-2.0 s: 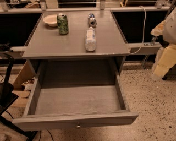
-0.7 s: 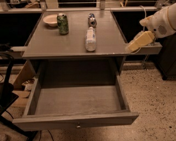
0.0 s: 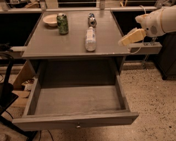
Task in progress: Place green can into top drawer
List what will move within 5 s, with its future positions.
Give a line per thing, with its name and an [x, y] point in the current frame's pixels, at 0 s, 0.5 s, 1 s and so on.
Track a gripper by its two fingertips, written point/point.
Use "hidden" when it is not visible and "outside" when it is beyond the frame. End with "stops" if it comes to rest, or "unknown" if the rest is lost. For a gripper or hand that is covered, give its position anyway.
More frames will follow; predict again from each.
robot gripper with yellow fingers: [119, 44]/[136, 19] [112, 38]/[129, 14] [94, 26]/[110, 6] [82, 19]/[97, 1] [75, 23]/[91, 6] [65, 27]/[82, 12] [57, 28]/[75, 14] [53, 27]/[70, 14] [52, 25]/[64, 15] [55, 23]/[58, 17] [56, 21]/[58, 17]

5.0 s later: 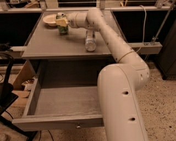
green can: [62, 23] [67, 15] [74, 11] [84, 20] [99, 51] [94, 55] [85, 66] [78, 74] [75, 80] [72, 84] [72, 84]
robot gripper with yellow fingers: [56, 21]/[58, 17] [60, 14]/[63, 8] [66, 10]/[70, 3] [76, 19]/[81, 11] [92, 53]/[97, 41] [87, 57]/[92, 45] [78, 67]/[82, 56] [71, 76]/[75, 66] [68, 82]/[71, 73] [66, 86]/[69, 77] [65, 86]/[68, 77]

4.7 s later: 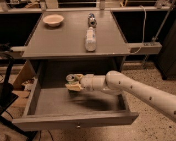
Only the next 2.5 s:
green can: [72, 84] [72, 84] [71, 86] [71, 88] stops
robot gripper with yellow fingers: [66, 86]/[69, 77] [65, 86]/[68, 77] [65, 91]/[72, 74] [65, 95]/[76, 71] [68, 93]/[78, 66] [72, 90]/[80, 61]

